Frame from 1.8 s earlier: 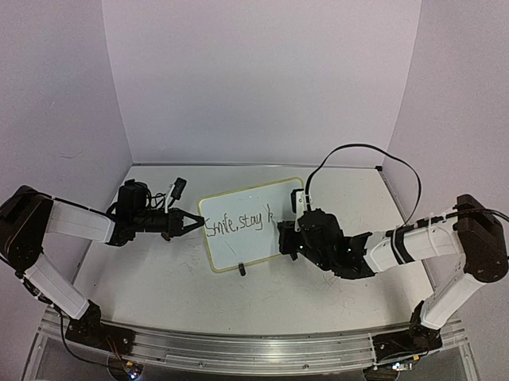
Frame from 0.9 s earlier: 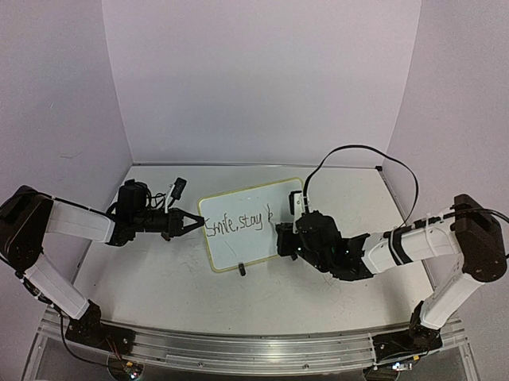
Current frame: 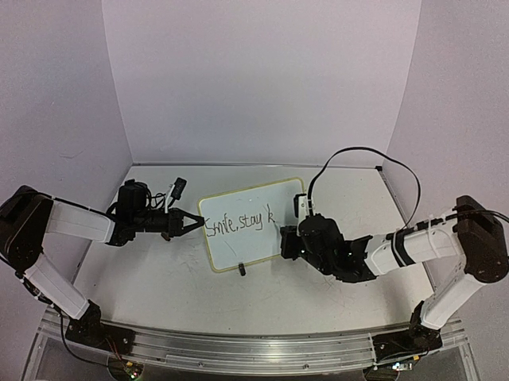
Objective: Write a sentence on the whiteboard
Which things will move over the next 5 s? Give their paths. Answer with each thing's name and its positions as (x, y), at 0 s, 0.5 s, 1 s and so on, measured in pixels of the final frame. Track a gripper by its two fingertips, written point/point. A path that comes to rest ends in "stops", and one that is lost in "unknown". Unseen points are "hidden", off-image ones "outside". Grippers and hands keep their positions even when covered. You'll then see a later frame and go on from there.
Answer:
white marker pen: (285, 233) (286, 229) (287, 225) (288, 221) (288, 223) (286, 229) (288, 229) (287, 223) stops
right gripper: (281, 231)/(284, 228) (282, 227)/(285, 224) (283, 224)/(286, 221) (284, 221)/(287, 217) (284, 221)/(287, 218) (282, 227)/(285, 224) (284, 228)/(287, 225) (283, 222)/(286, 219) stops

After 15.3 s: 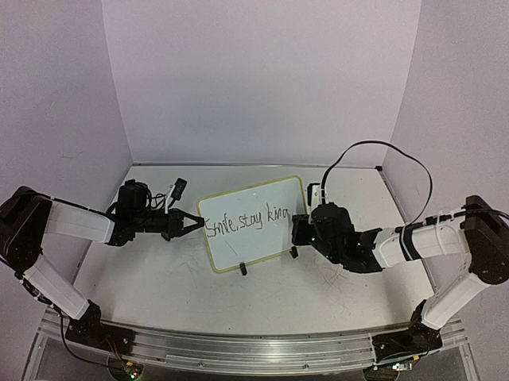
white marker pen: (296, 220) (295, 210) (294, 208) (295, 217) (297, 222) (301, 222) (300, 225) (325, 205) (335, 204) (342, 204) (349, 205)
left gripper: (204, 220)/(204, 224) (204, 221)/(204, 225) (204, 221)/(204, 225) (204, 221)/(204, 225) (204, 221)/(204, 225) (204, 221)/(204, 225) (204, 221)/(204, 225) (204, 220)/(204, 225) (195, 216)/(191, 222) (182, 223)/(173, 231) (171, 230)/(158, 239)
right gripper: (292, 219)/(295, 216) (291, 209)/(294, 206) (290, 207)/(293, 204) (291, 216)/(294, 213) (293, 221)/(296, 218) (297, 221)/(300, 218) (296, 224)/(299, 221) (320, 203)/(323, 200) (330, 203)/(334, 199) (338, 203)/(341, 200) (345, 203)/(349, 200)

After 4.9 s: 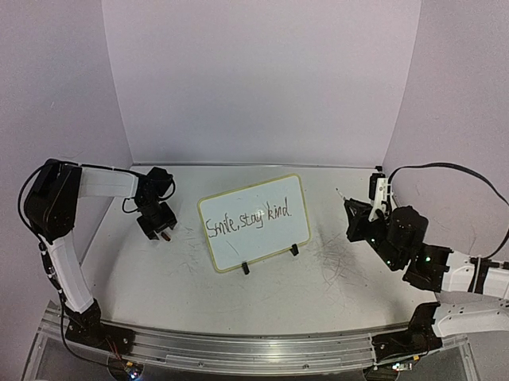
white marker pen: (348, 205) (346, 205) (329, 204) (268, 195) (237, 174) (238, 162) stops
red marker cap: (165, 237) (163, 236) (159, 220) (172, 136) (209, 141) (213, 143) stops
left gripper: (172, 229)/(157, 239) (166, 233)/(158, 238) (160, 218)/(156, 221) (170, 130)/(172, 135) (205, 134)/(209, 140) (210, 136)/(213, 142) stops
right gripper: (344, 203)/(348, 200) (341, 203)/(345, 200) (324, 202)/(328, 199) (263, 194)/(266, 191) (232, 173)/(235, 169) (233, 162)/(236, 158) stops

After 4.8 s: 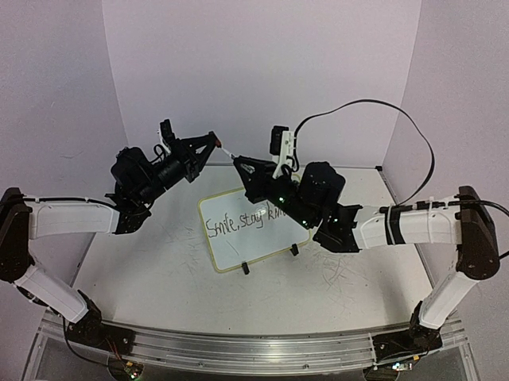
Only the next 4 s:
white marker pen: (239, 162) (233, 159) (223, 154) (210, 145) (215, 141) (302, 148) (358, 217) (356, 246) (360, 251)
red marker cap: (216, 141) (215, 140) (212, 138) (201, 130) (202, 127) (288, 135) (344, 210) (342, 235) (346, 240)
left gripper: (212, 134)/(216, 140) (211, 134)/(215, 139) (209, 132)/(212, 137) (197, 125)/(201, 130) (202, 129)/(206, 133) (196, 121)/(199, 124) (189, 122)/(192, 127) (182, 125)/(185, 130) (170, 108)/(174, 113)
right gripper: (234, 161)/(237, 157) (229, 158)/(232, 154) (219, 154)/(223, 150) (206, 144)/(210, 141) (210, 140)/(214, 136) (296, 146)/(299, 143) (351, 215)/(354, 212) (349, 242)/(352, 238) (379, 222)/(375, 209)

